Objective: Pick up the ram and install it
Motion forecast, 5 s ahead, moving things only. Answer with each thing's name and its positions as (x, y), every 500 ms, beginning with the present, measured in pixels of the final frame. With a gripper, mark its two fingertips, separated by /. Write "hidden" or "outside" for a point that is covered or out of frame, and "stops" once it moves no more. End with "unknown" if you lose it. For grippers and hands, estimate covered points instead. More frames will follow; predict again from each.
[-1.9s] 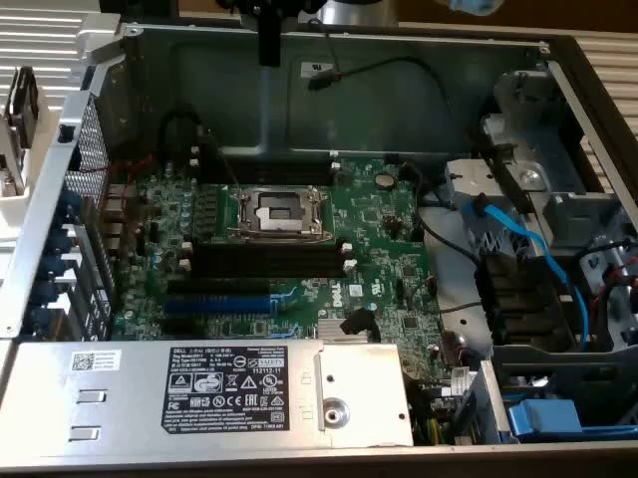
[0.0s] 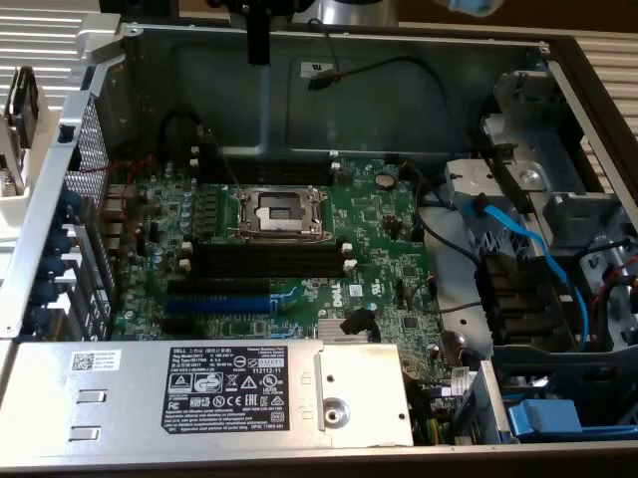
gripper: (255, 56)/(255, 56) (238, 43)/(237, 43) (210, 37)/(209, 37) (181, 33)/(181, 33) (130, 31)/(130, 31) (94, 27)/(94, 27) (76, 24)/(76, 24) (47, 20)/(47, 19) (15, 15)/(15, 15) outside outside

